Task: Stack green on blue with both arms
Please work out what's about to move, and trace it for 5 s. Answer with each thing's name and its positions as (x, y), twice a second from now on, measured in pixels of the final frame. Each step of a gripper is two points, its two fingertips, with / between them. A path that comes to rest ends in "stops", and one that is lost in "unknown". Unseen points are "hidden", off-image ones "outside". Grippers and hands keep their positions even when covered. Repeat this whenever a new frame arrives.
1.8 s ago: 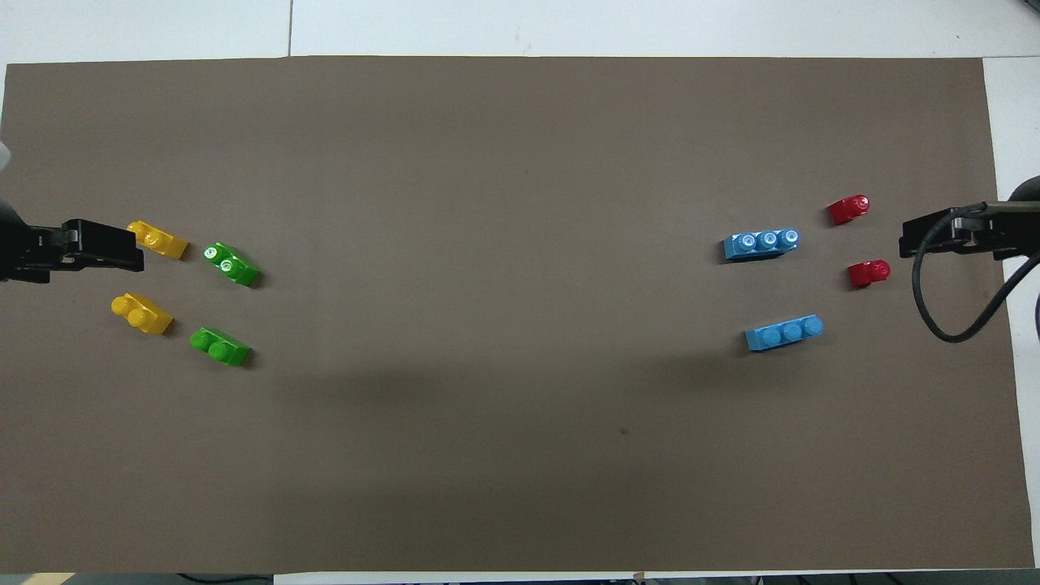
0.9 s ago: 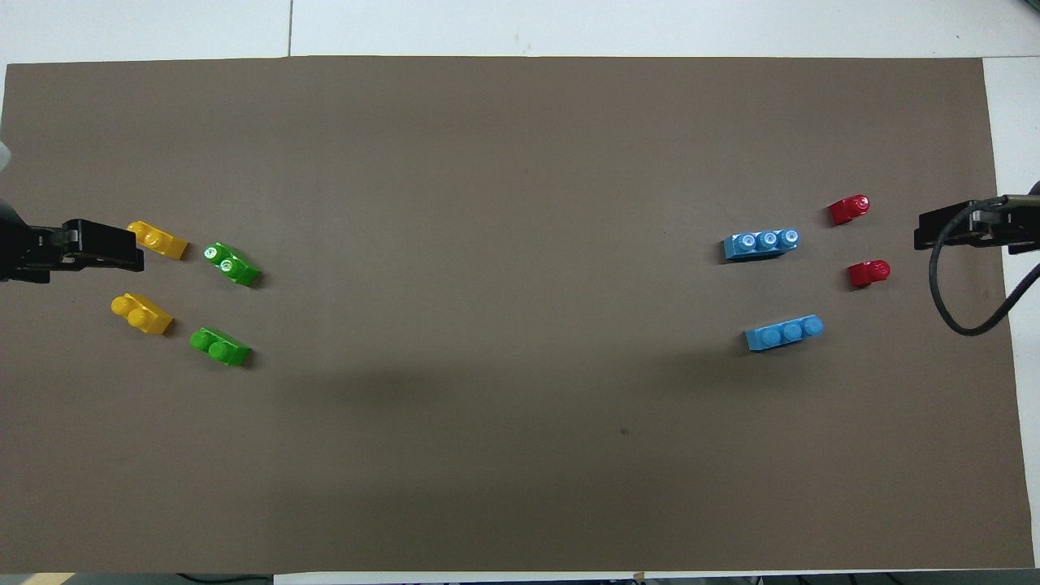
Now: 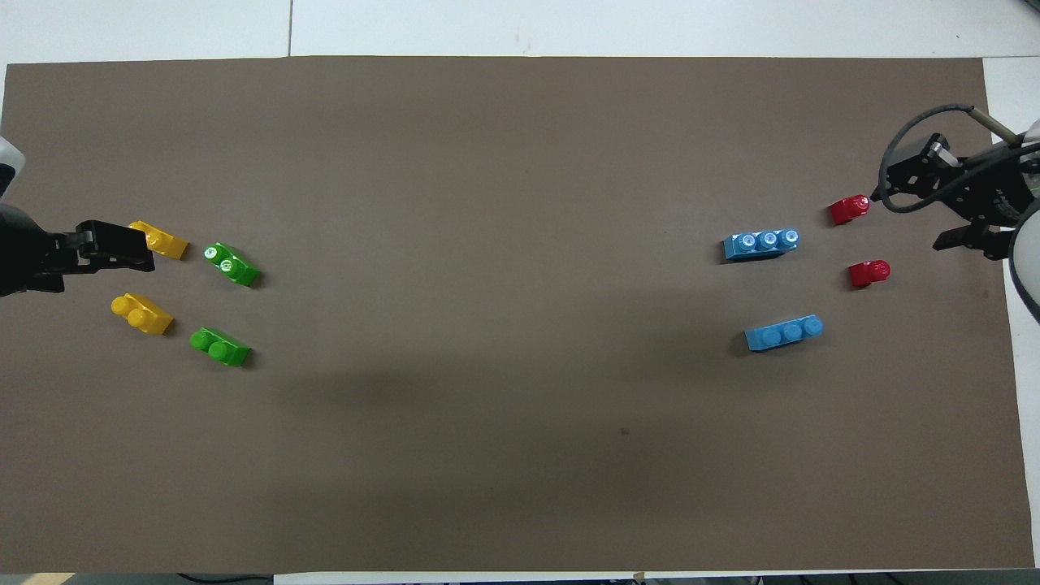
green two-stud brick: (232, 263) (232, 263) (232, 263) (232, 263) (232, 263) (232, 263) (232, 263) (232, 266) (231, 263) (236, 251) (250, 237)
robot's left gripper: (143, 259)/(58, 280) (172, 253)/(107, 298) (212, 248)/(167, 299) (225, 242)/(187, 292) (235, 238)/(199, 285) (233, 237)/(198, 283) (234, 238)/(200, 284) (232, 246)/(211, 275) (228, 250)/(216, 267) (226, 225)/(216, 245) (249, 231)/(240, 254)
robot's right gripper: (937, 238)/(878, 193) (876, 221)/(840, 161) (837, 226)/(812, 168) (837, 242)/(818, 189) (822, 251)/(807, 199) (814, 240)/(805, 187) (803, 244)/(794, 192) (785, 248)/(778, 196) (781, 256)/(775, 205) (780, 253)/(774, 218) (779, 243)/(775, 223)

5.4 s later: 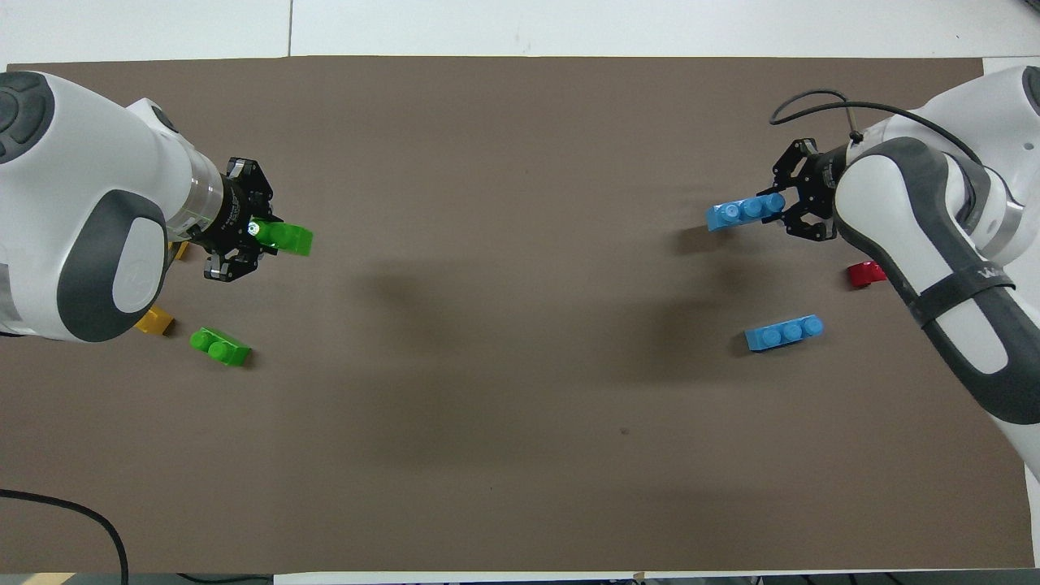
green two-stud brick: (281, 237) (293, 231) (350, 239) (421, 253) (455, 270) (458, 267) (487, 285) (493, 284) stops
long blue brick: (746, 211) (621, 222) (548, 239) (505, 275) (505, 280) stops
robot's left gripper: (272, 222)/(267, 247) (280, 216)/(277, 241) (336, 226)/(337, 252) (411, 242)/(414, 268) (439, 258)/(443, 283) (454, 263)/(458, 288) (476, 272)/(478, 295) (477, 274)/(479, 296) (483, 270)/(485, 292) stops
robot's right gripper: (767, 219)/(762, 197) (641, 229)/(636, 206) (577, 249)/(574, 227) (528, 284)/(526, 263) (530, 291)/(531, 270) stops

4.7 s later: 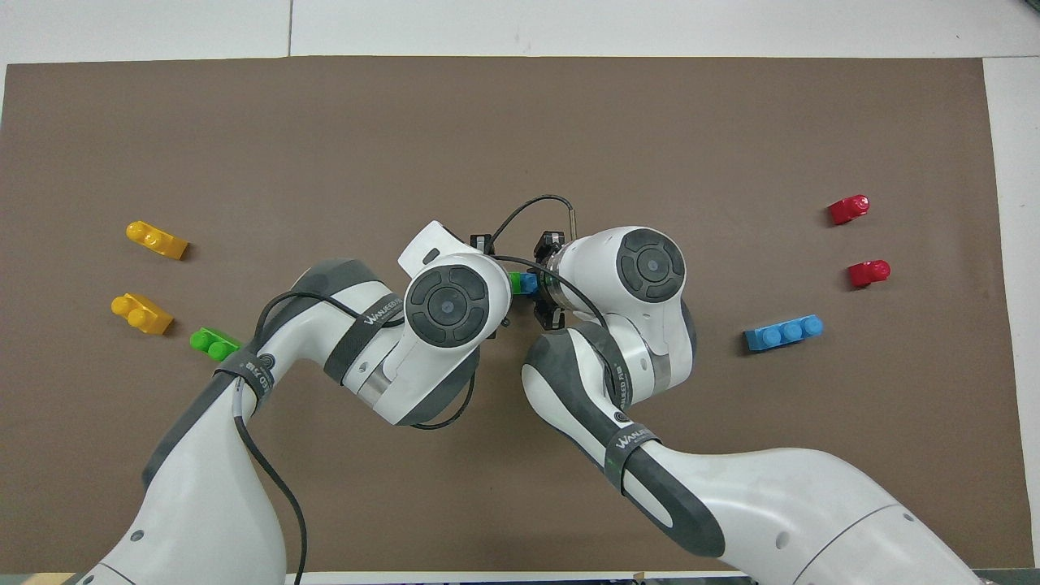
robot's left gripper: (488, 269)/(489, 291) (472, 249)/(475, 302) (415, 228)/(412, 292) (322, 203)/(302, 266) (240, 206)/(186, 251) (158, 228)/(81, 249) (141, 237)/(55, 244) (142, 231)/(59, 242) stops
robot's right gripper: (532, 293)/(532, 272) (532, 293)/(532, 272) (539, 305)/(540, 264) (594, 289)/(594, 233) (705, 248)/(680, 190) (848, 216)/(780, 188) (933, 240)/(849, 235) (977, 245)/(886, 255) (978, 241)/(887, 251) (978, 250)/(888, 261) (984, 256)/(894, 265)

